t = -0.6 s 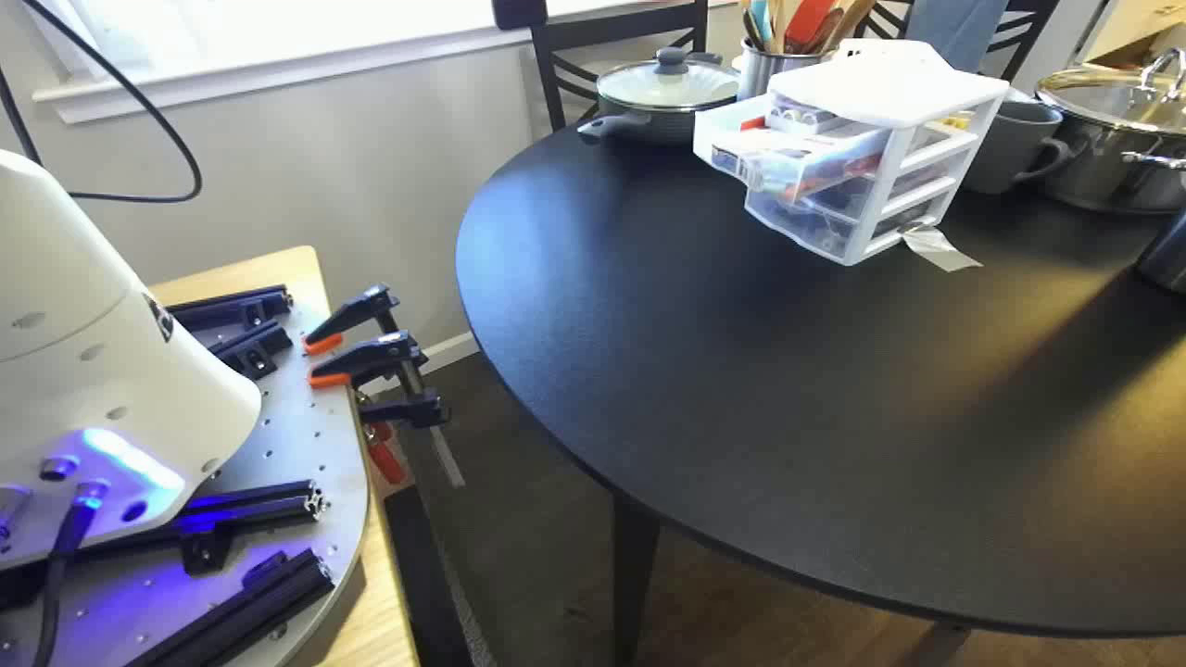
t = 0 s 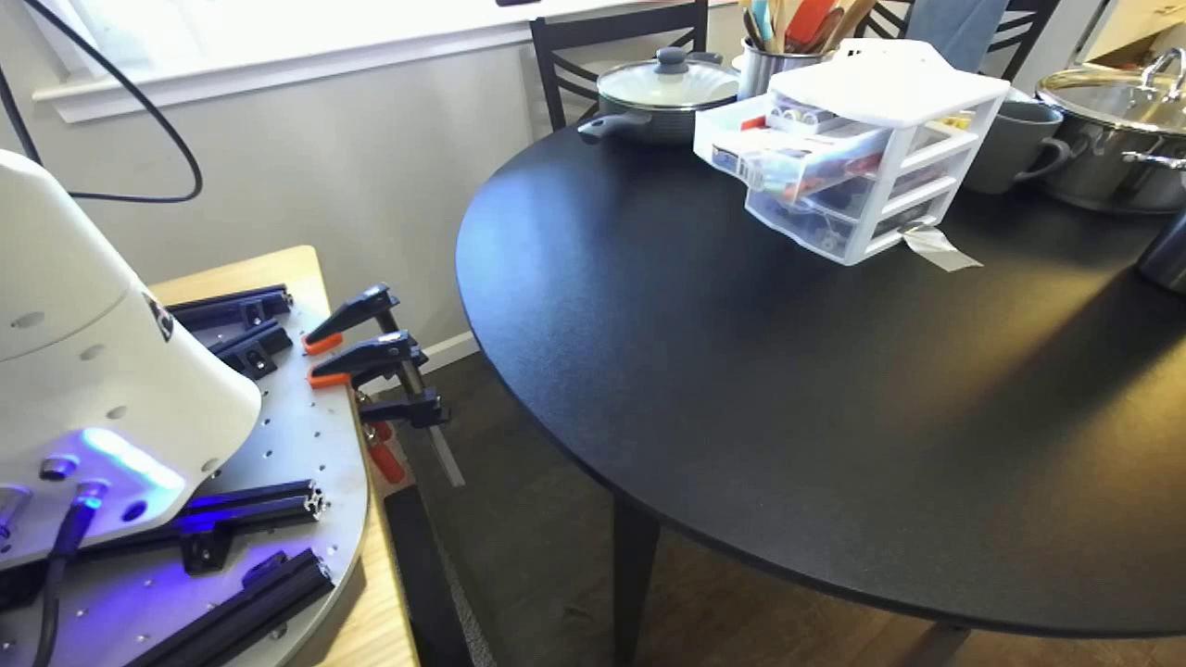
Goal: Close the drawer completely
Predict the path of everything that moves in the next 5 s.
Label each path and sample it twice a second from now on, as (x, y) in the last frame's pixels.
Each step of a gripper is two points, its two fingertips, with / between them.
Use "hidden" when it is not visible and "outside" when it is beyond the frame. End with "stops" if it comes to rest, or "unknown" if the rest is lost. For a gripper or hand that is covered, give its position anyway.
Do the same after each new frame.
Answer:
clear plastic drawer: (793, 145) (793, 145) (793, 145) (793, 145) (793, 145) (793, 145) (793, 145) (800, 143) (819, 137) (840, 131) (858, 125)
gripper: (519, 1)/outside (528, 32)/outside (524, 131)/(594, 95) (564, 161)/(650, 129) (627, 163)/(687, 145) (668, 173)/(685, 169) (708, 166)/(712, 165) (730, 172)/(733, 170) (766, 161)/(770, 160) (780, 144)/(783, 143) (803, 143)/(806, 141)

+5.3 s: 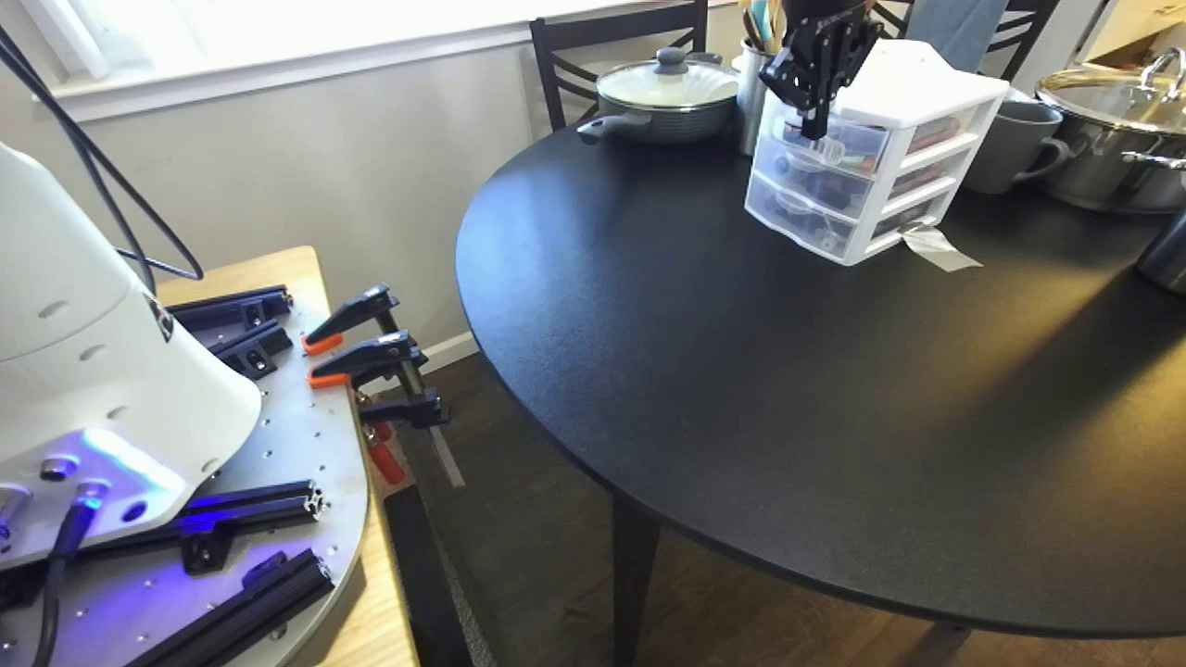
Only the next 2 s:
gripper: (814, 138)/(817, 136) (820, 140)/(824, 138) (828, 147)/(832, 145) (808, 148)/(811, 146) (785, 88)/(790, 85)

